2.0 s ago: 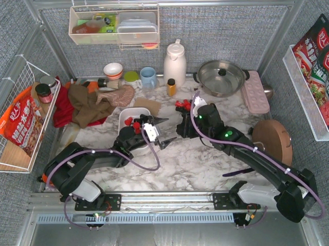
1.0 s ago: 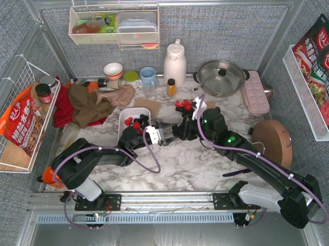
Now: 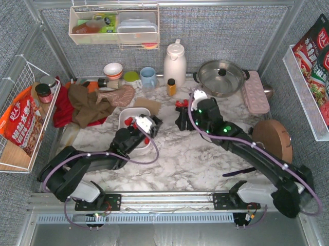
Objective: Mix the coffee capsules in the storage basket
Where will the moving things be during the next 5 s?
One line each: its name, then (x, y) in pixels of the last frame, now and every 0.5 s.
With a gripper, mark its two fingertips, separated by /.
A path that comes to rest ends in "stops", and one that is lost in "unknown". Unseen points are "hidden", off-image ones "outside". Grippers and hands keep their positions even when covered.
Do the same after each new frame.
black coffee capsule: (159, 122) (142, 123) hidden hidden hidden hidden hidden hidden (131, 129) (131, 129) hidden
black coffee capsule: hidden hidden (191, 115) (191, 115) (190, 115) (185, 115) (175, 126) (172, 129) (171, 129) (167, 128) hidden
robot's left gripper: (156, 116)/(163, 122) (135, 112)/(147, 114) (128, 112)/(145, 113) (131, 110)/(147, 112) (133, 111)/(149, 112) (149, 116)/(162, 125) (167, 119)/(175, 136) (172, 121)/(180, 137) (173, 124)/(177, 132) (168, 124)/(172, 132) (138, 123)/(145, 125)
robot's right gripper: (176, 121)/(186, 119) (180, 110)/(188, 108) (187, 115)/(194, 111) (187, 113)/(193, 110) (189, 114)/(192, 112) (187, 113)/(191, 111) (176, 124)/(180, 123) (174, 126)/(177, 125) (172, 127)/(176, 126) (171, 126)/(178, 124) (182, 122)/(191, 120)

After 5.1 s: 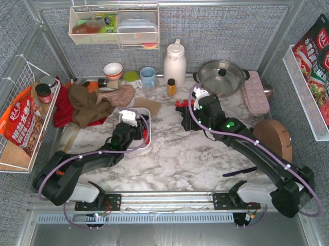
black coffee capsule: hidden hidden (184, 114) (184, 114) (184, 114) (182, 119) (179, 126) (177, 132) (176, 130) (169, 127) hidden
robot's left gripper: (137, 125)/(144, 126) (130, 132)/(139, 131) (125, 129)/(137, 127) (124, 125)/(137, 124) (128, 124)/(141, 124) (151, 120)/(163, 128) (172, 123)/(181, 138) (179, 124)/(185, 138) (179, 126)/(183, 133) (170, 126)/(175, 132) (140, 126)/(147, 128)
robot's right gripper: (182, 123)/(192, 120) (183, 113)/(193, 112) (179, 108)/(187, 107) (181, 113)/(187, 112) (182, 113)/(186, 112) (182, 116)/(186, 115) (180, 126)/(184, 125) (178, 131)/(182, 130) (176, 131)/(180, 130) (177, 128)/(184, 126) (183, 129)/(192, 127)

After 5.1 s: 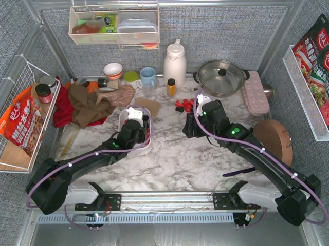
black coffee capsule: hidden hidden hidden (198, 114) (198, 114) (198, 114) (198, 113) (195, 114) (181, 122) (173, 131) (173, 132)
robot's left gripper: (139, 131)/(146, 132) (130, 140)/(144, 139) (129, 127)/(146, 127) (128, 123)/(146, 124) (130, 123)/(148, 124) (132, 123)/(149, 123) (131, 123)/(148, 123) (141, 120)/(157, 123) (164, 124)/(176, 138) (172, 123)/(181, 138) (174, 126)/(181, 138)
robot's right gripper: (183, 130)/(192, 127) (184, 129)/(195, 127) (192, 114)/(203, 114) (194, 111)/(203, 111) (195, 111)/(202, 111) (196, 111)/(200, 111) (197, 109)/(201, 109) (194, 109)/(198, 109) (179, 121)/(183, 119) (173, 128)/(177, 127) (172, 129)/(176, 128)

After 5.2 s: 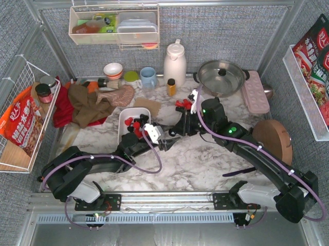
black coffee capsule: (172, 133) (172, 133) (170, 133) (160, 129) (151, 127) hidden hidden hidden hidden (125, 130) (125, 130)
robot's left gripper: (174, 127)/(181, 138) (175, 129)/(179, 137) (174, 132)/(178, 139) (158, 128)/(164, 132) (143, 129)/(151, 130) (129, 131)/(136, 129) (126, 125)/(132, 123) (120, 128)/(131, 123) (121, 124)/(133, 119) (116, 112)/(134, 111) (118, 121)/(136, 123)
robot's right gripper: (172, 129)/(176, 128) (172, 130)/(176, 128) (174, 129)/(182, 126) (197, 118)/(216, 113) (206, 121)/(226, 119) (207, 119)/(227, 118) (208, 120)/(228, 118) (208, 120)/(228, 118) (206, 120)/(226, 118) (197, 120)/(215, 117) (183, 104)/(197, 103)

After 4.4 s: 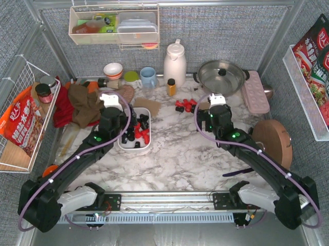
red coffee capsule: (188, 108) (188, 108) (188, 109) (188, 109) (188, 109) (186, 112) (183, 123) (183, 135) (181, 138) (175, 137) (170, 137)
robot's left gripper: (118, 116)/(136, 113) (117, 120)/(135, 121) (120, 121)/(138, 122) (120, 120)/(137, 121) (120, 120)/(137, 121) (125, 122)/(141, 125) (154, 123)/(167, 135) (178, 129)/(187, 146) (185, 132)/(190, 145) (185, 136)/(188, 143) (162, 130)/(168, 135)
robot's right gripper: (199, 120)/(217, 118) (185, 107)/(200, 105) (182, 102)/(192, 102) (186, 106)/(193, 105) (186, 106)/(190, 106) (187, 107)/(192, 107) (183, 115)/(188, 114) (183, 133)/(187, 132) (183, 136)/(187, 134) (181, 137)/(187, 135) (182, 124)/(194, 121)

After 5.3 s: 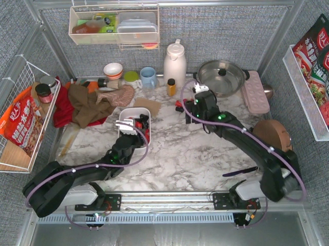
black coffee capsule: hidden (195, 109) (195, 109) hidden (177, 126) (174, 132) (172, 134) (172, 134) (169, 136) (155, 137) (132, 128)
robot's left gripper: (137, 128)/(146, 129) (130, 132)/(146, 130) (127, 128)/(144, 129) (132, 128)/(149, 132) (149, 126)/(161, 140) (169, 130)/(177, 148) (171, 128)/(180, 146) (172, 130)/(178, 141) (172, 133)/(177, 143) (153, 132)/(161, 139) (129, 125)/(139, 125)
robot's right gripper: (187, 116)/(199, 114) (189, 108)/(200, 108) (192, 110)/(198, 110) (194, 111)/(198, 111) (179, 125)/(183, 124) (172, 138)/(176, 136) (171, 140)/(175, 137) (170, 140)/(174, 138) (169, 140)/(177, 136) (181, 134)/(192, 128) (191, 132)/(205, 128)

